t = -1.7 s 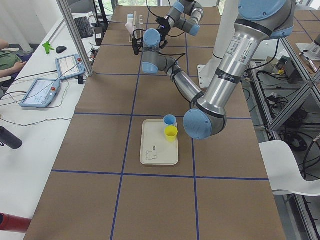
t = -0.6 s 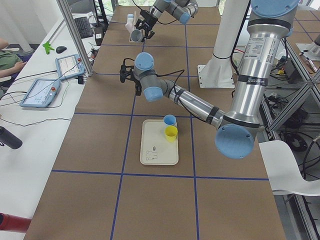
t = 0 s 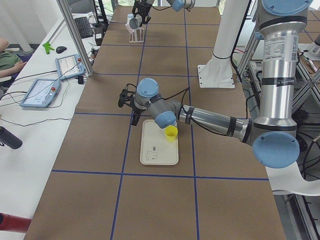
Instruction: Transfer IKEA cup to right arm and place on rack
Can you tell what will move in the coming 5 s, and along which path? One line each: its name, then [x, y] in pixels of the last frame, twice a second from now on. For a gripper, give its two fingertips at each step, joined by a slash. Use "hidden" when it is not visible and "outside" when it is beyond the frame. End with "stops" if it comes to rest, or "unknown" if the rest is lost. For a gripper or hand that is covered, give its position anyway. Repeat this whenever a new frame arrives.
grey cup: [135, 23] [137, 15] [140, 8] [142, 4] [142, 6] [142, 9] [142, 12] [142, 14] [142, 17] stops
robot's left gripper: [133, 123]/[138, 108] [129, 137]/[136, 123] stops
robot's right gripper: [140, 27]/[134, 21] [141, 15]/[134, 10] [144, 5]/[137, 2] [146, 2]/outside [145, 4]/[139, 2] [145, 8]/[138, 6] [145, 10]/[139, 8] [145, 10]/[139, 9] [145, 13]/[136, 12] [144, 13]/[135, 12] [143, 10]/[134, 8]

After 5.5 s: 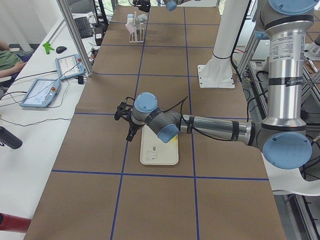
yellow cup: [171, 134] [171, 134] [171, 134] [171, 134] [171, 134] [171, 134] [168, 132] [164, 130] [159, 129] [151, 105] [143, 82]
robot's left gripper: [129, 138]/[136, 124] [132, 136]/[137, 122] [146, 140]/[151, 126] [160, 144]/[164, 131] [165, 144]/[169, 131] [167, 139]/[168, 135] [167, 136]/[167, 135] [167, 133]/[167, 133] [159, 134]/[159, 134] [149, 114]/[149, 114] [145, 83]/[145, 83]
robot's right gripper: [144, 10]/[135, 7] [149, 16]/[140, 10] [152, 18]/[144, 13] [154, 23]/[147, 18] [155, 24]/[148, 19] [155, 24]/[148, 20] [155, 25]/[147, 20] [155, 25]/[147, 20] [153, 27]/[145, 23] [151, 31]/[143, 27] [151, 39]/[142, 34]

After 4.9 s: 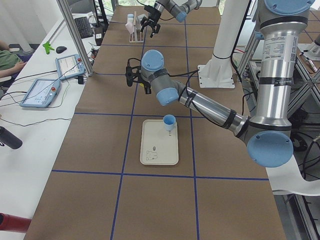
yellow cup: [143, 82] hidden hidden hidden hidden hidden hidden [159, 43] stops
robot's left gripper: [146, 87]/[146, 87] [145, 64]/[145, 64] [150, 54]/[150, 53] [153, 50]/[153, 50] [156, 48]/[156, 48] [156, 47]/[156, 47] [156, 47]/[156, 47] [156, 46]/[156, 46] stops
robot's right gripper: [151, 38]/[142, 33] [154, 45]/[144, 39] [159, 50]/[149, 45] [162, 52]/[151, 46] [163, 51]/[152, 45] [163, 51]/[153, 44] [164, 50]/[153, 44] [164, 50]/[153, 43] [164, 49]/[153, 43] [163, 48]/[153, 42] [161, 48]/[153, 43]

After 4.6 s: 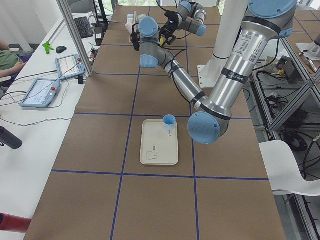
yellow cup: [159, 41] [157, 40] [155, 39] [147, 33] [143, 25] [141, 16] [141, 13] [141, 10] [141, 8] [141, 11] [140, 13]
robot's left gripper: [155, 46]/[155, 46] [155, 47]/[154, 42] [150, 54]/[148, 39] [138, 80]/[138, 64] [131, 113]/[135, 100] [130, 130]/[137, 117] [131, 132]/[138, 119] stops
robot's right gripper: [162, 48]/[153, 43] [161, 48]/[153, 43] [159, 48]/[151, 43] [153, 40]/[146, 33] [146, 30]/[140, 23] [146, 18]/[139, 12] [147, 9]/[140, 6] [148, 5]/[141, 3] [145, 5]/[139, 5] [144, 8]/[138, 8] [144, 10]/[138, 9]

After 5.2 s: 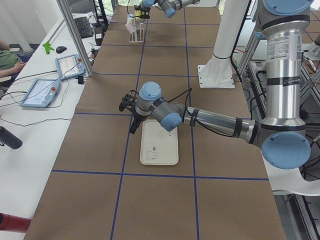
yellow cup: [139, 14] [139, 15] [139, 16] [139, 17] [139, 19] [140, 21] [140, 24] stops
robot's left gripper: [132, 132]/[139, 119] [132, 132]/[139, 119] [132, 132]/[139, 119] [132, 132]/[139, 119] [132, 132]/[139, 119] [132, 132]/[139, 119] [132, 131]/[138, 118] [136, 134]/[141, 120] [144, 134]/[148, 121] [160, 127]/[161, 114] [166, 129]/[167, 117]
robot's right gripper: [144, 11]/[137, 10] [143, 12]/[136, 12] [143, 13]/[137, 13] [144, 14]/[137, 14] [144, 15]/[138, 15] [145, 15]/[136, 15] [145, 15]/[135, 14] [148, 19]/[138, 16] [149, 26]/[140, 20] [153, 33]/[144, 28] [154, 36]/[146, 31]

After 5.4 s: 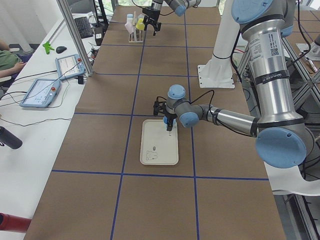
blue cup: [170, 122] [170, 122] [165, 120] [160, 116] hidden hidden hidden hidden hidden hidden hidden
robot's left gripper: [168, 130]/[169, 119] [169, 128]/[169, 122] [168, 126]/[168, 126] [161, 122]/[161, 122] [155, 101]/[155, 100] [151, 74]/[151, 74] [153, 58]/[153, 57] [156, 54]/[156, 54] [159, 53]/[158, 53] stops
robot's right gripper: [154, 36]/[146, 31] [154, 36]/[146, 32] [154, 37]/[146, 32] [154, 39]/[145, 34] [152, 44]/[144, 40] [155, 49]/[146, 44] [160, 54]/[150, 49] [163, 57]/[153, 51] stops

